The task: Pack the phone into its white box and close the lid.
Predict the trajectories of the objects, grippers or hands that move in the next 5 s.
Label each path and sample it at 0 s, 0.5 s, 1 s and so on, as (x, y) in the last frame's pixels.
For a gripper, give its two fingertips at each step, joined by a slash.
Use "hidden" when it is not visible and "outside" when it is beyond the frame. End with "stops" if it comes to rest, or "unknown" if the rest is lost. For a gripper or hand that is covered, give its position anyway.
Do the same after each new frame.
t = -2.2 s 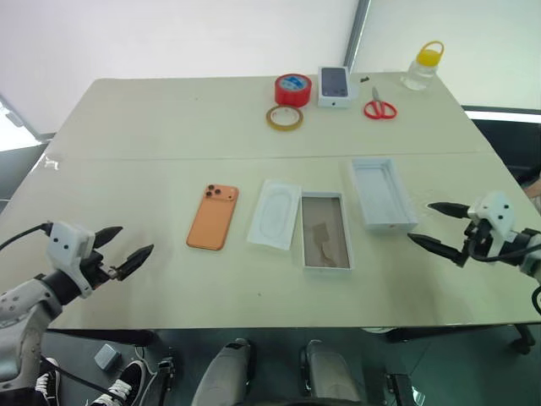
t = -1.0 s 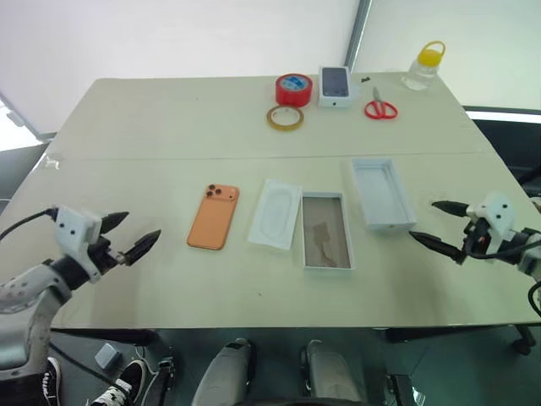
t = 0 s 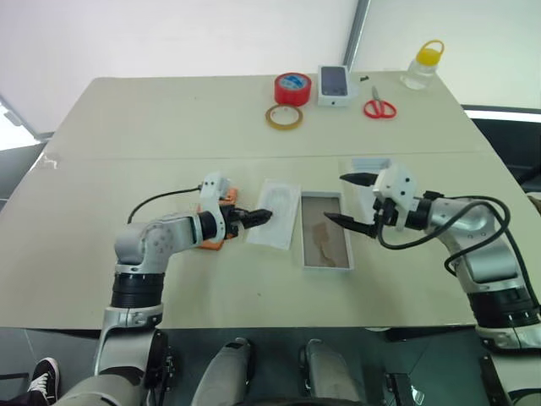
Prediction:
white insert tray: (275, 214) (275, 214) (275, 215) (270, 207) (266, 195) (262, 179) (270, 173) (286, 191) (293, 201) (293, 207) (292, 207)
white box base with brown interior: (326, 231) (327, 231) (328, 231) (328, 231) (323, 222) (307, 209) (294, 208) stops
left gripper: (272, 213)/(267, 218) (269, 214)/(264, 219) (263, 215)/(259, 218) (257, 207)/(255, 210) (253, 196)/(251, 199) (248, 182)/(246, 186) (255, 179)/(254, 182) (270, 194)/(268, 197) (277, 199)/(274, 205) (260, 192)/(249, 200) (211, 180)/(188, 184)
right gripper: (339, 177)/(323, 213) (338, 181)/(323, 217) (336, 185)/(321, 221) (326, 219)/(318, 253) (319, 247)/(318, 267) (303, 241)/(301, 246) (305, 229)/(301, 246) (332, 209)/(323, 244) (335, 190)/(321, 223) (317, 183)/(304, 205) (289, 211)/(290, 214)

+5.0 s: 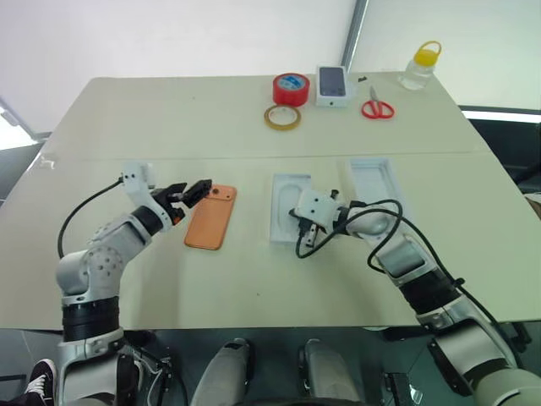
orange phone: (213, 217) (213, 217) (213, 217) (214, 217) (218, 216) (222, 214) (221, 211) (212, 206) (203, 201) (191, 189) (202, 188)
left gripper: (211, 180)/(188, 184) (204, 191)/(184, 197) (207, 202)/(194, 208) (211, 210)/(203, 216) (219, 209)/(209, 216) (226, 210)/(218, 216) (232, 211)/(224, 216) (221, 206)/(215, 211) (210, 202)/(205, 207) (197, 191)/(194, 196) (208, 190)/(204, 196)
right gripper: (289, 211)/(290, 214) (268, 212)/(269, 216) (242, 214)/(243, 218) (222, 214)/(223, 219) (227, 212)/(227, 216) (229, 212)/(230, 216) (228, 213)/(229, 217) (228, 200)/(229, 204) (227, 187)/(228, 190) (232, 174)/(233, 177) (256, 203)/(255, 214)

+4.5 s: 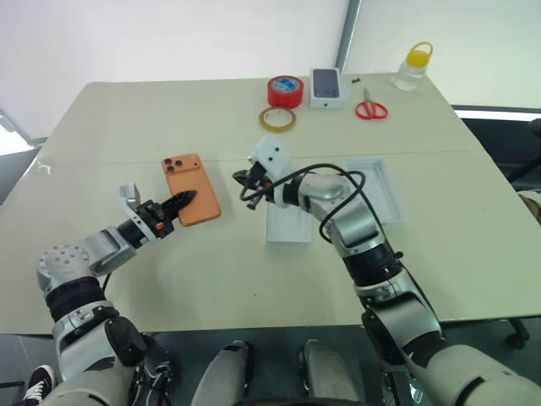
orange phone: (191, 189) (202, 188) (213, 187) (213, 189) (225, 189) (247, 206) (266, 223) (265, 224) (270, 225) (295, 225) (331, 226)
white insert tray: (288, 208) (288, 208) (288, 208) (286, 210) (265, 221) (262, 225) (265, 225) hidden hidden hidden hidden
white box base with brown interior: (288, 211) (288, 211) (288, 211) (286, 212) (265, 225) (262, 228) (265, 228) (265, 228) (270, 227) (296, 227) (332, 228)
white box lid with orange phone picture: (374, 192) (374, 192) (374, 192) (374, 192) (378, 193) (380, 195) (381, 196) (382, 197) (384, 197) (387, 199) (392, 199)
left gripper: (197, 191)/(194, 196) (208, 190)/(204, 196) (219, 189)/(215, 195) (218, 192)/(214, 197) (230, 192)/(227, 197) (248, 201)/(241, 209) (262, 209)/(250, 222) (239, 212)/(230, 223) (233, 216)/(230, 221) (274, 218)/(272, 222) (307, 220)/(305, 223)
right gripper: (232, 174)/(233, 177) (256, 203)/(255, 214) (279, 233)/(277, 251) (280, 240)/(279, 246) (259, 251)/(257, 264) (282, 234)/(277, 258) (310, 212)/(302, 247) (306, 210)/(300, 230) (301, 214)/(299, 219) (319, 218)/(319, 220) (352, 218)/(353, 221)

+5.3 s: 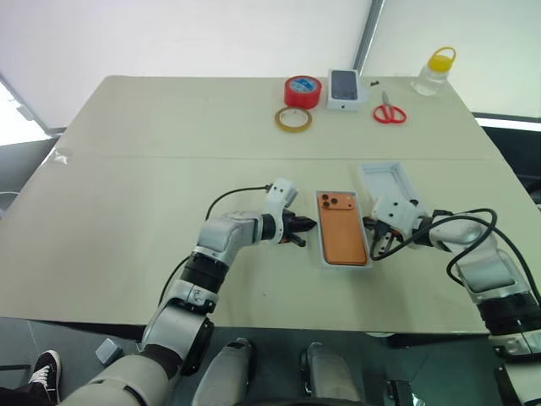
left gripper: (317, 222)/(315, 225) (309, 220)/(307, 222) (278, 187)/(285, 191) (243, 181)/(260, 200) (229, 184)/(247, 213) (229, 193)/(243, 229) (231, 197)/(245, 232) (233, 195)/(248, 229) (237, 196)/(253, 230) stops
right gripper: (362, 219)/(363, 222) (363, 222)/(364, 224) (371, 187)/(364, 196) (382, 171)/(359, 194) (395, 177)/(368, 203) (378, 177)/(358, 210) (369, 173)/(353, 209) (362, 173)/(351, 210) (362, 173)/(351, 209) (367, 183)/(363, 200) (377, 187)/(375, 194)

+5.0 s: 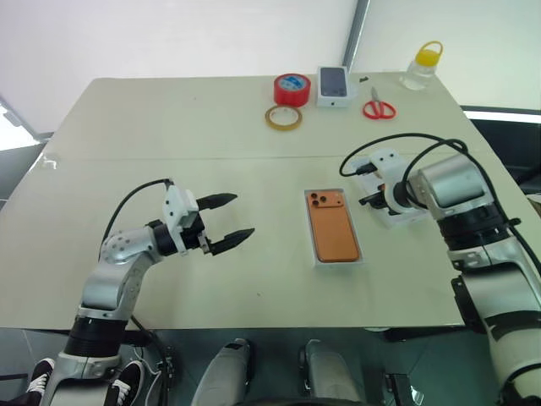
white box lid with orange phone picture: (388, 190) (381, 184) (314, 125) (287, 198) (280, 208) (287, 216) (309, 215) (312, 222) (315, 222) (330, 222) (335, 223)
left gripper: (238, 195)/(255, 228) (238, 195)/(256, 228) (237, 189)/(255, 222) (227, 175)/(249, 202) (242, 200)/(251, 213) (268, 207)/(270, 210) (300, 203)/(302, 206) (292, 204)/(293, 206) (286, 211)/(287, 214) (300, 216)/(301, 218) (305, 216)/(305, 218)
right gripper: (377, 187)/(375, 194) (372, 178)/(370, 183) (307, 129)/(308, 133) (283, 209)/(285, 211) (274, 213)/(276, 216) (278, 215)/(280, 217) (328, 189)/(335, 195) (347, 201)/(349, 204) (344, 200)/(346, 203) (351, 203)/(353, 205) (355, 206)/(357, 209)

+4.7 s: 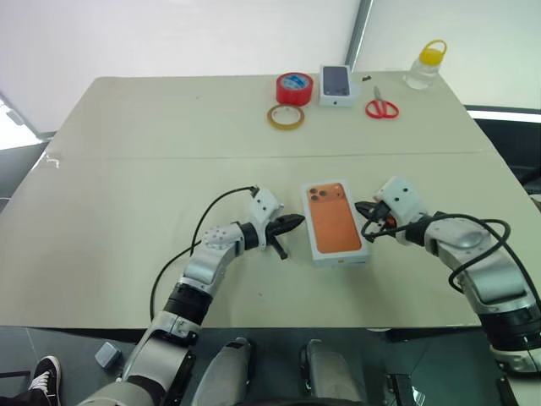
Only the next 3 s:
left gripper: (304, 216)/(305, 218) (305, 216)/(306, 218) (305, 216)/(306, 218) (308, 206)/(310, 208) (322, 201)/(323, 204) (287, 197)/(288, 200) (234, 198)/(243, 205)
right gripper: (354, 203)/(356, 206) (356, 208)/(357, 211) (358, 213)/(359, 216) (356, 218)/(356, 220) (342, 233)/(343, 236) (338, 212)/(339, 215) (341, 197)/(339, 201)

